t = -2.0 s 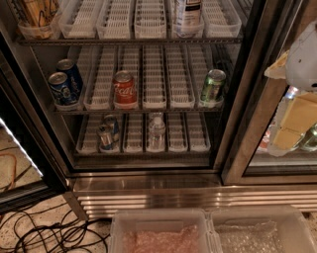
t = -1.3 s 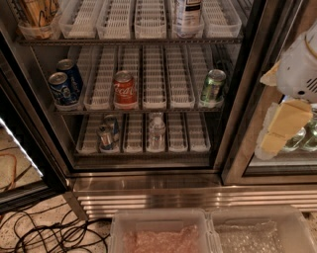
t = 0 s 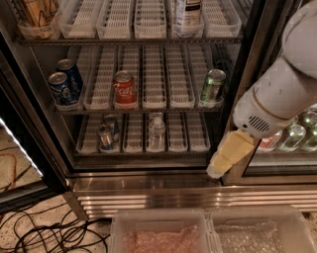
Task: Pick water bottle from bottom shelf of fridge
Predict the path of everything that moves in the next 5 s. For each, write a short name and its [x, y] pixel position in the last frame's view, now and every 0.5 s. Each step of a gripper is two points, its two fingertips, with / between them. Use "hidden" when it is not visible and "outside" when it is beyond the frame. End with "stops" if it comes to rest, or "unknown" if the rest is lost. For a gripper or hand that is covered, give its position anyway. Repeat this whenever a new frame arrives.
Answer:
robot gripper: [213, 174]/[236, 117] [188, 180]/[218, 129] [178, 179]/[209, 134] [177, 179]/[209, 134] [167, 175]/[199, 136] [158, 170]/[192, 137] [158, 167]/[192, 135] [153, 162]/[185, 135] [147, 152]/[176, 131] stops

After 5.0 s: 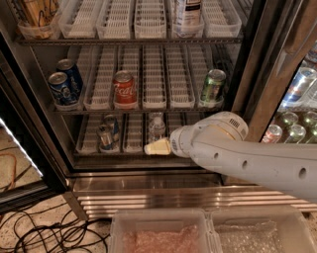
robot gripper: [147, 150]/[178, 130] [147, 147]/[177, 130] [146, 143]/[177, 129] [144, 139]/[175, 127] [139, 134]/[171, 124] [136, 137]/[168, 127] [133, 138]/[165, 127] [135, 138]/[166, 127] [138, 137]/[168, 128] [140, 136]/[168, 129] [143, 134]/[167, 129]

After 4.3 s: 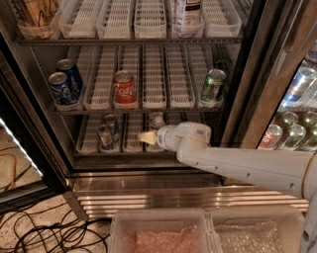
robot gripper: [139, 136]/[168, 128] [142, 135]/[167, 129] [144, 134]/[167, 130] [146, 133]/[166, 131] [147, 134]/[165, 132] stops

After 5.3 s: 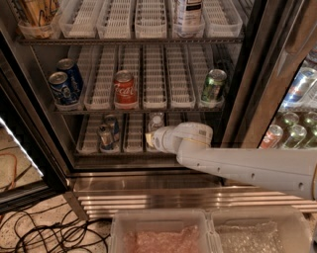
clear plastic water bottle: [157, 133] [157, 134] [157, 134] [157, 135] [156, 136] [156, 136] [156, 136] [157, 136] [157, 136] [157, 137] [157, 139]
robot gripper: [148, 134]/[164, 132] [148, 135]/[165, 133] [148, 136]/[165, 134] [148, 137]/[165, 135] [147, 138]/[164, 136] [147, 138]/[164, 136] [147, 138]/[164, 136] [148, 138]/[165, 136] [148, 138]/[164, 136] [148, 138]/[165, 137] [149, 141]/[165, 139]

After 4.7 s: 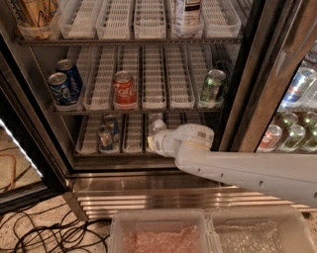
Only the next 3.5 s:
clear plastic water bottle: [158, 137] [157, 140] [157, 144] [157, 147] [155, 158] [152, 166] [151, 171] [151, 178]
robot gripper: [149, 138]/[165, 137] [149, 142]/[165, 141] [149, 147]/[165, 145] [149, 149]/[165, 147] [147, 161]/[164, 158] [144, 169]/[161, 166] [144, 173]/[161, 170] [144, 180]/[161, 177]

